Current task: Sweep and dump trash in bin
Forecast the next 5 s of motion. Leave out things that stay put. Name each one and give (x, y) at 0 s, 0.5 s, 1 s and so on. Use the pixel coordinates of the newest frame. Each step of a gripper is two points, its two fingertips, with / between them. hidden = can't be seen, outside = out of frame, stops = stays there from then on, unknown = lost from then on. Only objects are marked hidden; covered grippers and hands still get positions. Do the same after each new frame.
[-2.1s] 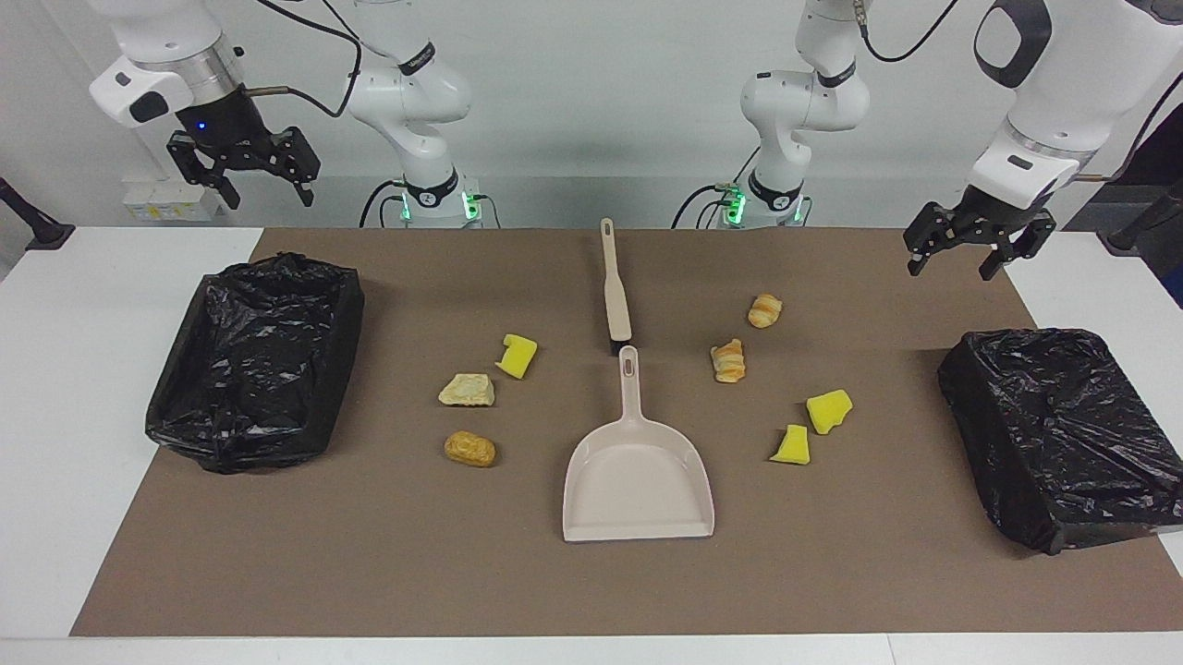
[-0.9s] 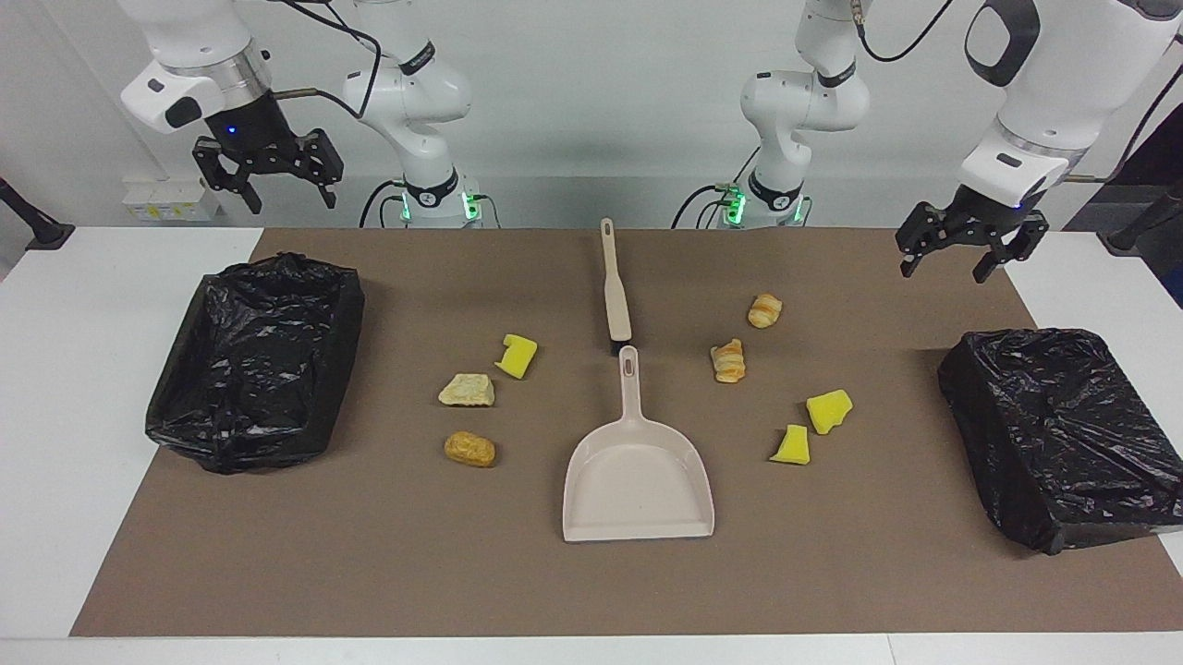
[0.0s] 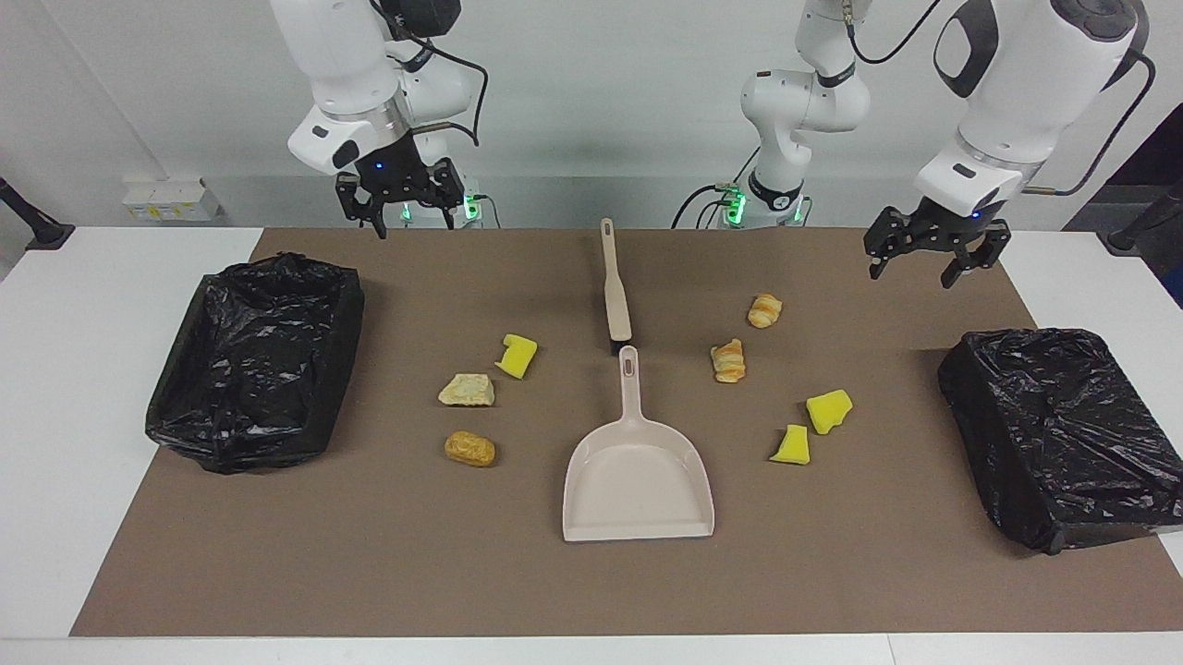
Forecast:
beige hand brush: (616, 290) (616, 290) (616, 290) (616, 290) hidden hidden hidden hidden hidden hidden (778, 327)
robot's left gripper: (878, 275)/(944, 282) (782, 279)/(841, 289) (691, 247)/(741, 256) (636, 232)/(683, 241) (595, 249)/(639, 254) (592, 258)/(631, 263) (592, 254)/(616, 258) (603, 256)/(615, 258) (615, 243)/(627, 244) (695, 243)/(708, 247) (798, 280)/(812, 287)
robot's right gripper: (388, 236)/(450, 227) (472, 294)/(531, 291) (529, 334)/(584, 338) (551, 351)/(607, 354) (575, 370)/(629, 374) (600, 376)/(653, 376) (604, 384)/(656, 383) (605, 386)/(656, 384) (606, 388)/(653, 386) (616, 390)/(643, 389) (619, 392)/(642, 391)

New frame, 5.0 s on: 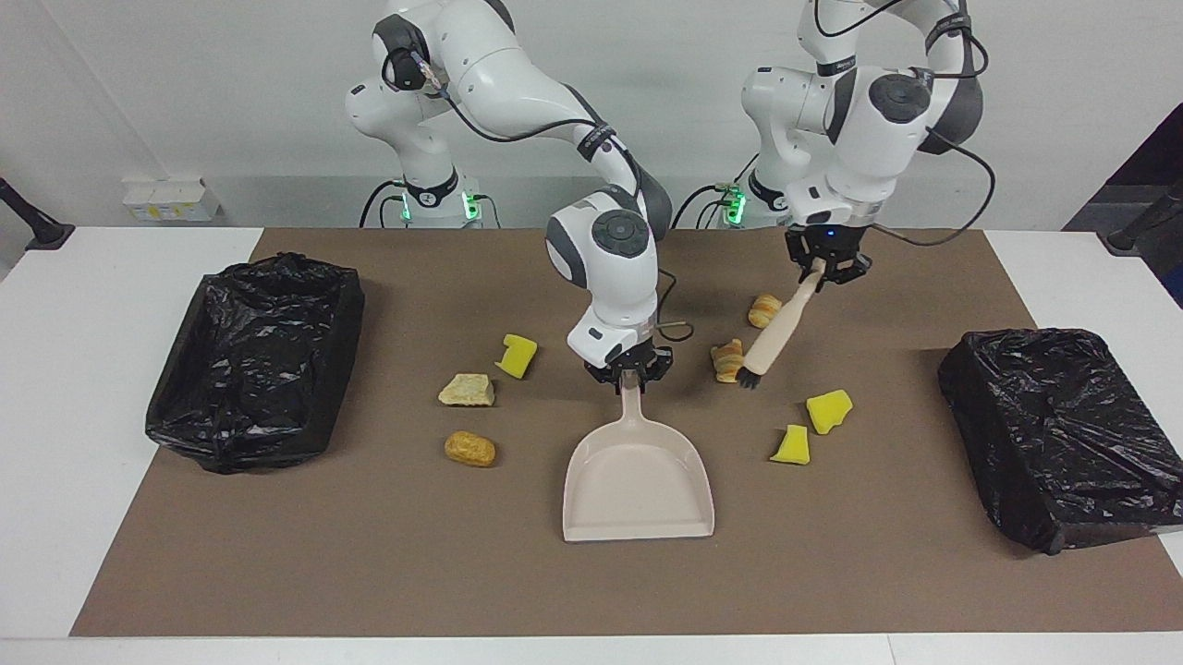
beige dustpan: (638, 469) (631, 469) (620, 437) (607, 399) (600, 384) (598, 376) stops
beige hand brush: (778, 327) (853, 399) (861, 440) (828, 417) (796, 366) (800, 329) (823, 304) (818, 296) (779, 313) (734, 328) (691, 332)
striped croissant piece: (728, 360) (728, 360) (728, 360) (728, 360) (719, 349) (706, 334) (706, 334) (706, 334) (706, 334) (673, 339) (630, 346)
small croissant piece: (765, 310) (765, 310) (765, 310) (765, 310) (765, 310) (765, 310) (765, 310) (765, 310) (741, 318) (703, 330) (660, 338)
yellow sponge wedge: (791, 445) (791, 445) (790, 444) (770, 416) (741, 372) (737, 357) (745, 364) (745, 364) (743, 365) (718, 383) (696, 396)
yellow sponge chunk: (828, 410) (828, 410) (828, 410) (820, 388) (801, 349) (787, 331) (786, 331) (787, 331) (765, 342) (723, 356) (672, 371)
robot's left gripper: (804, 283)/(818, 289) (899, 352)/(913, 362) (922, 419)/(935, 431) (880, 395)/(889, 408) (835, 327)/(843, 339) (834, 287)/(846, 296) (815, 239)/(829, 238) (787, 244)/(798, 239) (737, 271)/(747, 266) (693, 287)/(704, 282) (658, 286)/(669, 283)
robot's right gripper: (619, 392)/(642, 391) (619, 390)/(636, 390) (573, 361)/(590, 356) (540, 349)/(550, 337) (516, 369)/(519, 354) (524, 368)/(526, 353) stops

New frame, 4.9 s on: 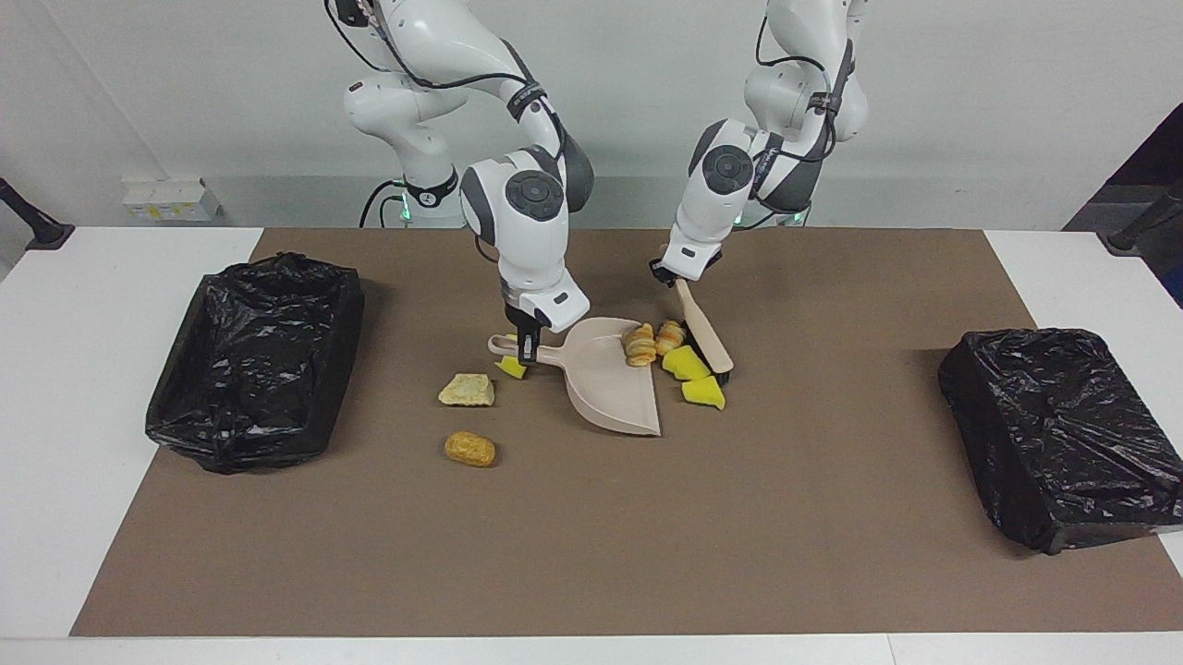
beige dustpan: (603, 371) (599, 371) (594, 373) (593, 373) (593, 373) (592, 373) (589, 374) (575, 375) (532, 368) (451, 353) (362, 329)
beige hand brush: (702, 331) (656, 334) (639, 340) (708, 386) (678, 379) (634, 350) (656, 342) (698, 326) (692, 293) (645, 265) (631, 264)
striped croissant piece: (640, 345) (600, 347) (582, 366) (580, 368) (580, 368) (577, 365) (575, 366) (562, 368) (520, 360) (440, 343) (354, 318)
small croissant piece: (669, 338) (632, 340) (601, 347) (609, 350) (612, 351) (600, 354) (601, 351) (593, 348) (557, 341) (484, 326) (402, 303)
yellow sponge wedge: (702, 392) (677, 408) (670, 410) (669, 410) (638, 386) (600, 350) (589, 337) (578, 335) (539, 326) (465, 308) (382, 286)
yellow sponge chunk: (686, 364) (629, 391) (606, 404) (604, 405) (603, 402) (594, 394) (601, 398) (592, 402) (547, 398) (454, 385) (359, 361)
robot's left gripper: (668, 286)/(680, 282) (629, 288)/(642, 286) (609, 289)/(622, 287) (695, 336)/(708, 336) (683, 330)/(697, 332) (623, 291)/(636, 293) (653, 298)/(667, 299) (699, 266)/(713, 266) (678, 236)/(692, 235) (629, 218)/(641, 218) (615, 221)/(627, 220)
robot's right gripper: (528, 365)/(529, 350) (525, 366)/(526, 351) (520, 366)/(522, 351) (520, 366)/(521, 351) (520, 366)/(521, 351) (518, 366)/(520, 352) (515, 367)/(517, 353) (501, 371)/(504, 356) (463, 358)/(467, 342) (357, 338)/(364, 322) (256, 302)/(267, 287)

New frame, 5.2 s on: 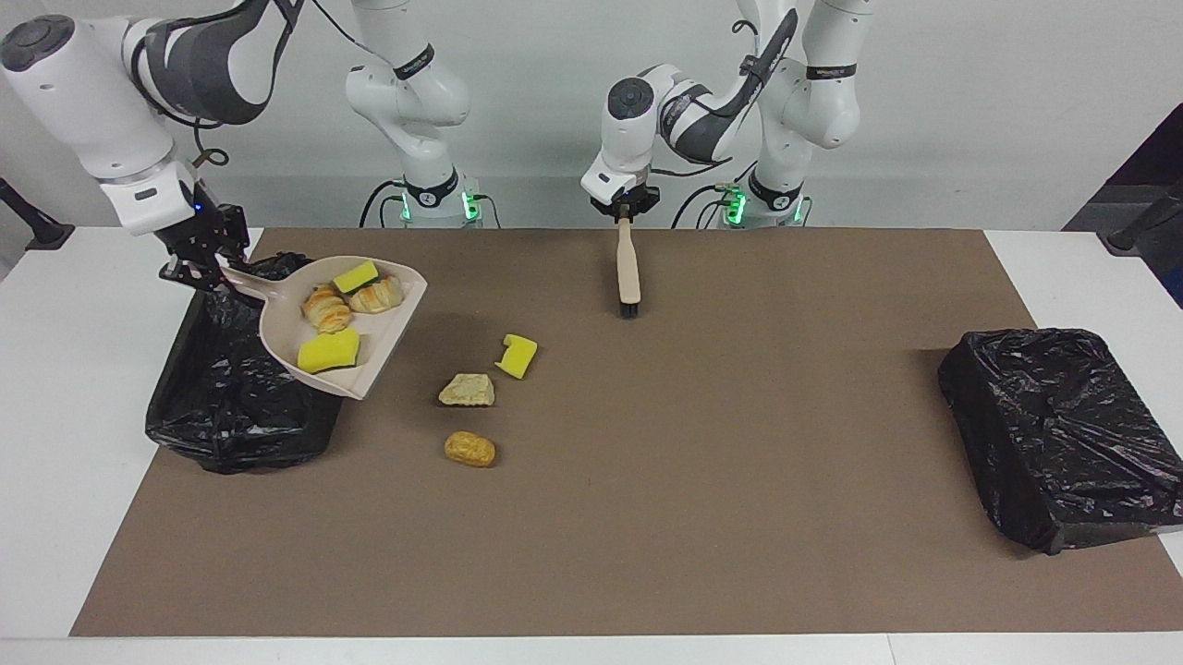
beige dustpan: (333, 320) (261, 305) (200, 312) (201, 312) (169, 292) (266, 334) (369, 370) (480, 391) (591, 396) (642, 399) (643, 401)
striped croissant piece: (327, 308) (258, 296) (209, 304) (259, 313) (290, 316) hidden (290, 316) stops
small croissant piece: (375, 294) (309, 283) (263, 297) (319, 311) (318, 314) hidden hidden (318, 314) stops
yellow sponge wedge: (355, 277) (289, 263) (246, 275) (309, 297) (320, 303) hidden (320, 303) stops
yellow sponge chunk: (329, 351) (269, 332) (224, 339) (281, 352) (264, 360) hidden (264, 360) stops
robot's left gripper: (615, 221)/(627, 221) (616, 224)/(632, 223) (609, 233)/(651, 233) (656, 267)/(706, 268) (813, 270)/(876, 275) (916, 262)/(986, 265) stops
robot's right gripper: (232, 295)/(244, 279) (154, 271)/(166, 257) (88, 276)/(99, 261) (94, 284)/(103, 269) (52, 238)/(67, 224) (169, 253)/(191, 243) (314, 282)/(336, 276) (464, 306)/(484, 305) (584, 313)/(602, 313) (636, 326)/(652, 326) (629, 327)/(653, 326)

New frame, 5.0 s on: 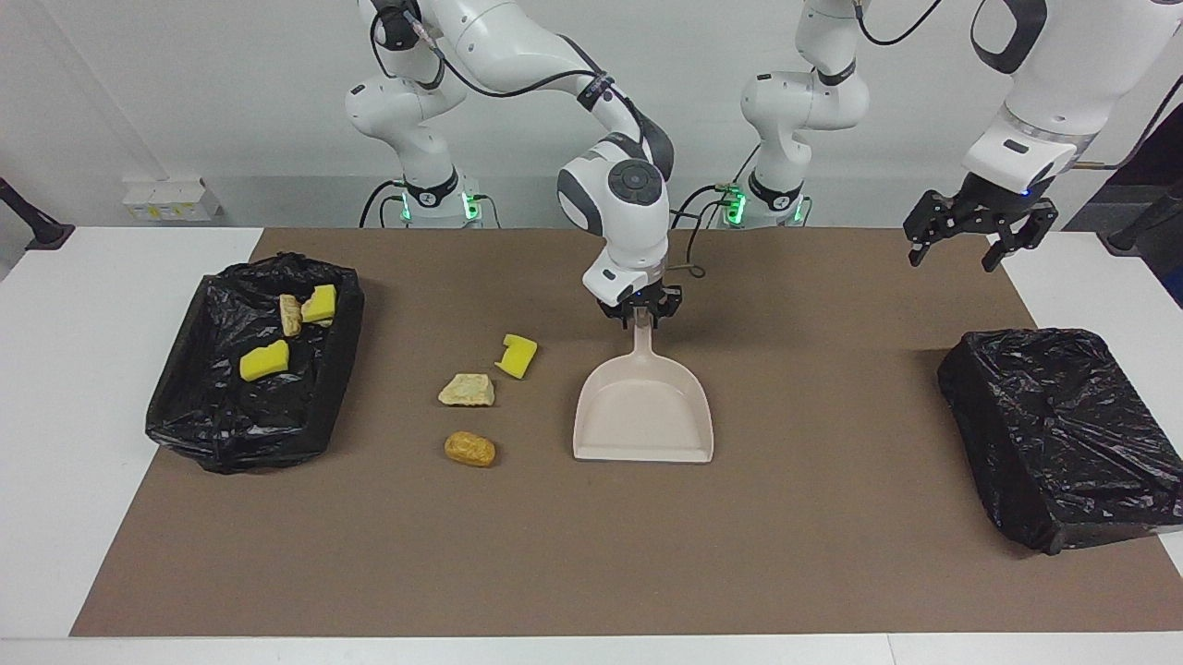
beige dustpan: (643, 401) (643, 401) (643, 401) (643, 401) (643, 401) (643, 401) (643, 401) (639, 403) (639, 405) (662, 400) (681, 383)
beige hand brush: hidden (625, 259) (625, 259) (625, 259) (625, 259) (625, 259) (625, 259) (602, 256) (544, 271) (466, 319) (410, 358)
robot's left gripper: (919, 261)/(987, 266) (921, 261)/(989, 265) (917, 262)/(986, 267) (856, 274)/(925, 283) (726, 315)/(789, 325) (634, 336)/(688, 345) (632, 347)/(681, 355) (628, 345)/(667, 353) (642, 349)/(658, 354) (701, 348)/(716, 358) (736, 349)/(745, 364)
robot's right gripper: (628, 326)/(653, 326) (601, 286)/(651, 286) (559, 217)/(612, 219) (588, 194)/(635, 193) (611, 218)/(652, 218) (612, 220)/(650, 220) (625, 224)/(636, 224) (606, 214)/(618, 215) (533, 214)/(546, 215) (439, 268)/(452, 266) (371, 312)/(386, 310)

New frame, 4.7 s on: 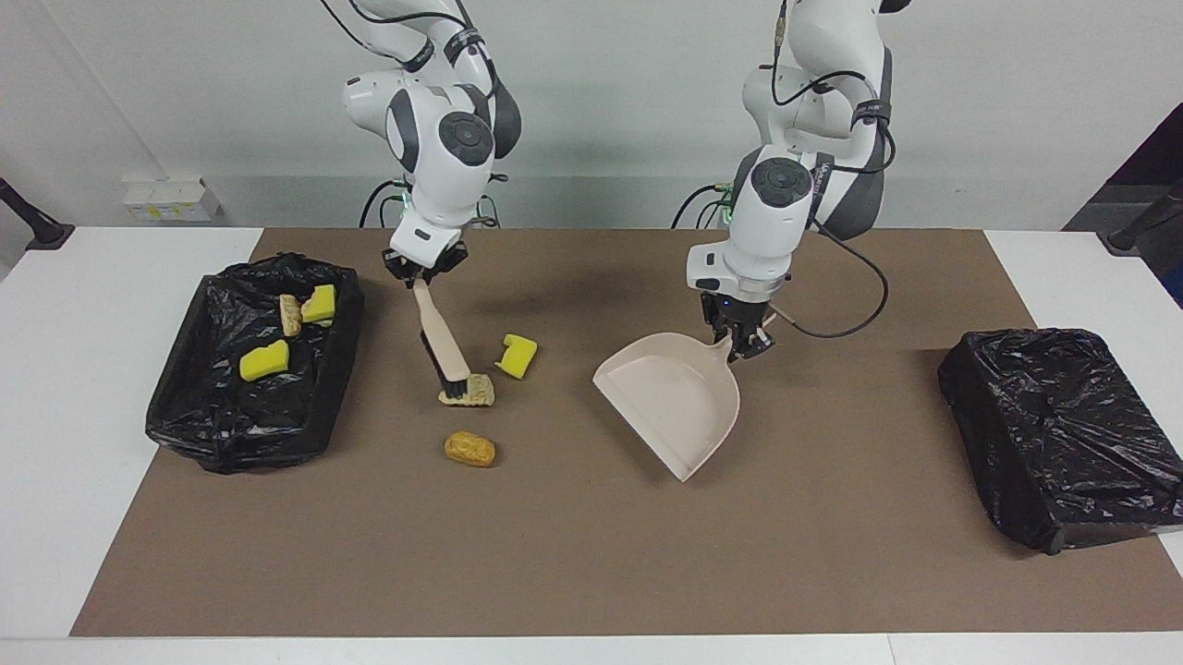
beige dustpan: (675, 395) (684, 377) (674, 368) (665, 360) (665, 360) (665, 360) (668, 360) stops
beige hand brush: (440, 338) (397, 367) (427, 362) (458, 354) (480, 339) (531, 325) (589, 308) (604, 298) (535, 323) (458, 372) (433, 407)
notched yellow sponge piece: (518, 355) (518, 355) (518, 355) (521, 353) (536, 345) (570, 336) (605, 325) (632, 317) (610, 350) stops
pale bread chunk: (468, 390) (468, 390) (483, 387) (501, 384) (523, 381) (557, 382) (570, 381) stops
robot's right gripper: (412, 284)/(426, 282) (367, 316)/(382, 314) (395, 316)/(408, 313) (438, 305)/(451, 301) (464, 291)/(477, 289) (516, 281)/(528, 278) (584, 264)/(596, 262) (598, 248)/(611, 245) (522, 270)/(537, 267) (428, 322)/(443, 319) (390, 358)/(404, 354)

